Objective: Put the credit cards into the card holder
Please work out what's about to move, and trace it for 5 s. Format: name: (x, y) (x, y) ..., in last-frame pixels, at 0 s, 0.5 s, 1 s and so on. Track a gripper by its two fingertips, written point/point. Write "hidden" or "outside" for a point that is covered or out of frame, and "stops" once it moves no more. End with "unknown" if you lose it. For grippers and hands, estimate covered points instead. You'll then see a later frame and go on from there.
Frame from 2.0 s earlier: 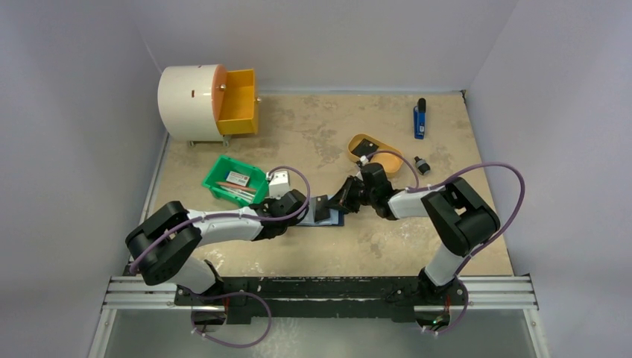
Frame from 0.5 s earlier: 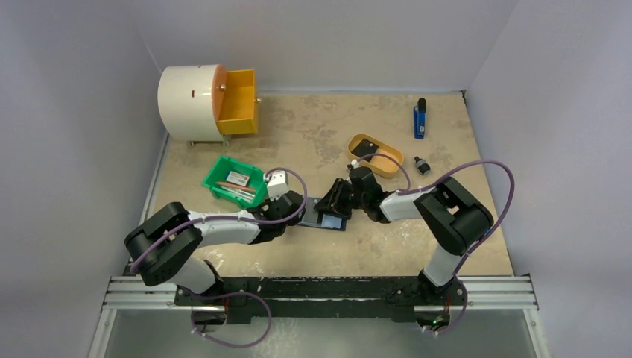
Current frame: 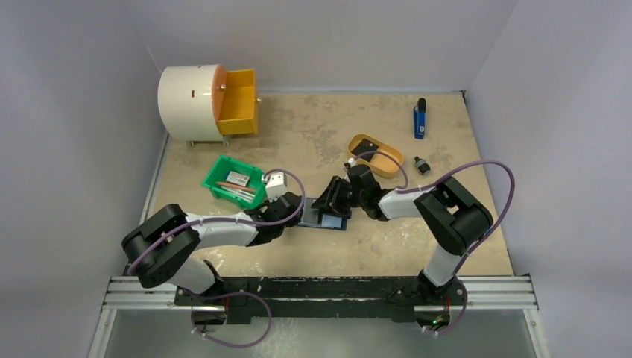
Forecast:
robot's left gripper: (293, 213)/(295, 212) (291, 215)/(293, 215) (290, 215)/(292, 214) (292, 210)/(294, 209) (290, 207)/(292, 206) (286, 213)/(288, 213) (289, 214)/(290, 214) (272, 205)/(281, 202) stops
robot's right gripper: (312, 206)/(319, 211) (307, 204)/(314, 208) (304, 206)/(312, 209) (307, 210)/(318, 212) (307, 207)/(317, 209) (307, 211)/(317, 213) (304, 212)/(313, 213) (324, 183)/(338, 186) (375, 147)/(387, 157) (370, 143)/(380, 152) (370, 148)/(377, 154)

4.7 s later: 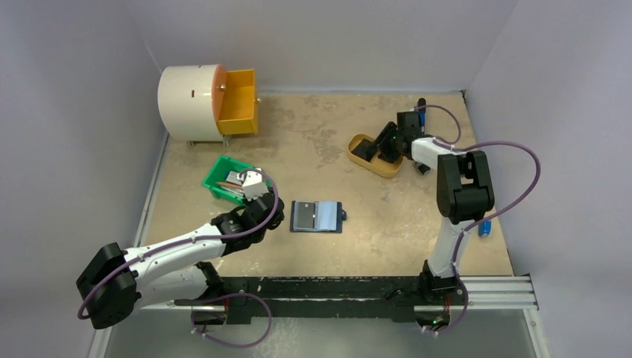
black credit card: (364, 149) (365, 150) (366, 150) (367, 150) (368, 148) (368, 144) (346, 167) (357, 207) (356, 208) (352, 212) (346, 219)
robot's left gripper: (270, 207)/(280, 205) (270, 207)/(279, 205) (271, 207)/(280, 206) (271, 208)/(280, 206) (272, 207)/(280, 205) (271, 206)/(280, 204) (290, 202)/(301, 201) (323, 205)/(335, 207) (322, 213)/(332, 215) (324, 214)/(326, 214) (320, 213)/(321, 214)
robot's right gripper: (370, 147)/(379, 155) (370, 150)/(375, 154) (372, 152)/(374, 154) (375, 152)/(376, 154) (377, 147)/(377, 147) (379, 136)/(379, 136) (351, 158)/(351, 158) (362, 203)/(362, 203) (361, 203)/(361, 203) (358, 203)/(358, 203) (350, 215)/(350, 215)

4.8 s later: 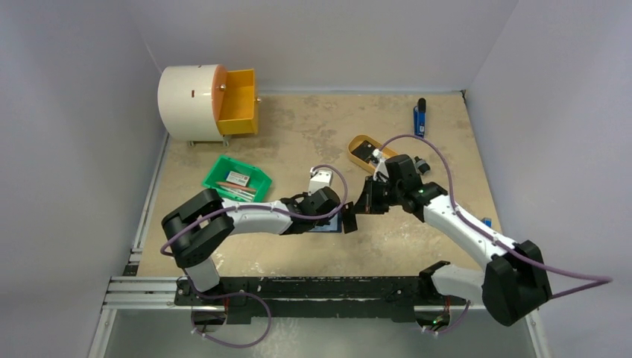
black credit card: (349, 218) (342, 222) (338, 224) (334, 226) (330, 225) (322, 224) (324, 221) (324, 222) (321, 221) (318, 218) (317, 217)
robot's left gripper: (322, 213)/(323, 213) (319, 213)/(320, 213) (319, 213)/(320, 213) (318, 211)/(320, 211) (313, 206)/(319, 207) (309, 202)/(315, 203) (302, 212)/(304, 212) (299, 211)/(301, 211) (299, 211)/(300, 211) (295, 211)/(297, 211) (283, 217)/(285, 217)
robot's right gripper: (352, 210)/(352, 210) (344, 216)/(344, 216) (340, 219)/(340, 219) (335, 219)/(335, 219) (331, 219)/(331, 219) (324, 216)/(324, 216) (326, 212)/(326, 212) (326, 214)/(326, 214) (325, 214)/(325, 214) stops

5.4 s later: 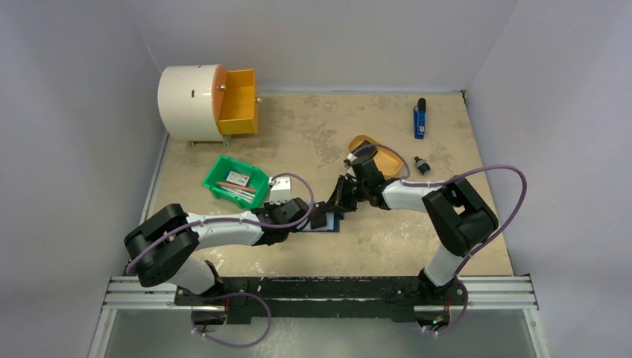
robot's left gripper: (283, 218)/(284, 218) (285, 217)/(287, 217) (287, 216)/(288, 216) (287, 216)/(288, 216) (287, 216)/(288, 216) (289, 216)/(290, 216) (291, 217)/(292, 217) (291, 217)/(292, 217) (291, 215)/(294, 215) (276, 209)/(286, 207) (265, 208)/(283, 205)
robot's right gripper: (324, 209)/(324, 209) (323, 207)/(323, 207) (322, 205)/(322, 205) (318, 206)/(318, 206) (313, 207)/(313, 207) (311, 209)/(313, 210) (310, 210)/(317, 213) (308, 211)/(315, 214) (307, 202)/(326, 205) (323, 186)/(349, 187) (353, 208)/(379, 209)

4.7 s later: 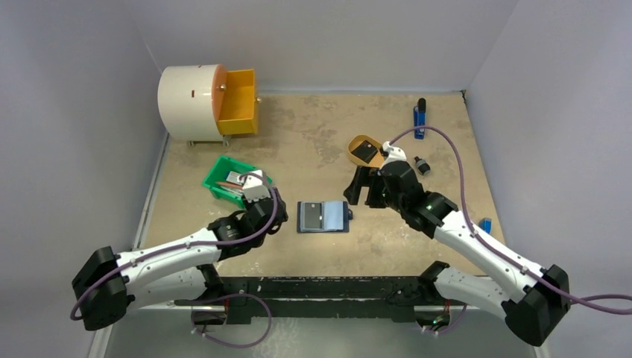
blue card holder: (323, 217) (323, 217) (323, 217) (323, 217) (323, 217) (323, 217) (323, 216) (315, 215) (307, 215) (308, 216) (313, 216)
robot's left gripper: (270, 206)/(283, 203) (272, 211)/(290, 209) (281, 212)/(297, 211) (295, 211)/(309, 211) (300, 212)/(313, 212) (301, 212)/(314, 211) (300, 212)/(313, 212) (287, 212)/(294, 211) (281, 213)/(283, 213) (267, 213)/(269, 213) (291, 213)/(292, 213)
robot's right gripper: (345, 192)/(371, 193) (353, 206)/(377, 208) (347, 209)/(367, 210) (344, 206)/(360, 206) (349, 209)/(360, 209) (347, 211)/(360, 210) (354, 212)/(354, 212) (339, 204)/(339, 204) (320, 206)/(320, 206) (323, 203)/(323, 203) (333, 210)/(333, 210)

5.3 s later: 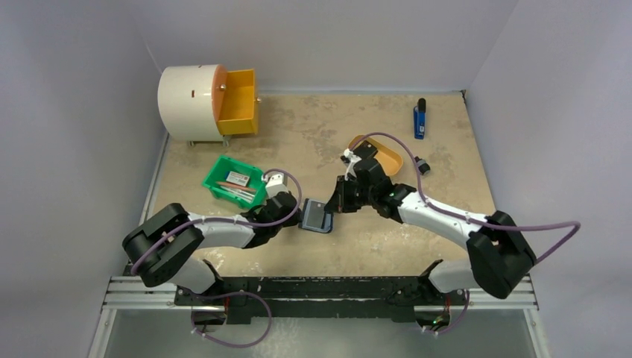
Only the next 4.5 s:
blue card holder: (317, 216) (328, 213) stops
robot's left gripper: (300, 212)/(301, 211) (303, 215)/(304, 215) (294, 213)/(297, 212) (290, 212)/(293, 212) (288, 209)/(292, 208) (294, 213)/(298, 212) (298, 214)/(301, 213) (312, 194)/(315, 194) (314, 205)/(318, 204) (314, 207)/(316, 207)
robot's right gripper: (326, 208)/(326, 208) (311, 207)/(311, 207) (307, 207)/(309, 207) (299, 197)/(315, 198) (338, 194)/(349, 195) (334, 209)/(350, 211) (329, 208)/(346, 209) (328, 207)/(344, 206) (325, 204)/(340, 201) (325, 205)/(342, 202)

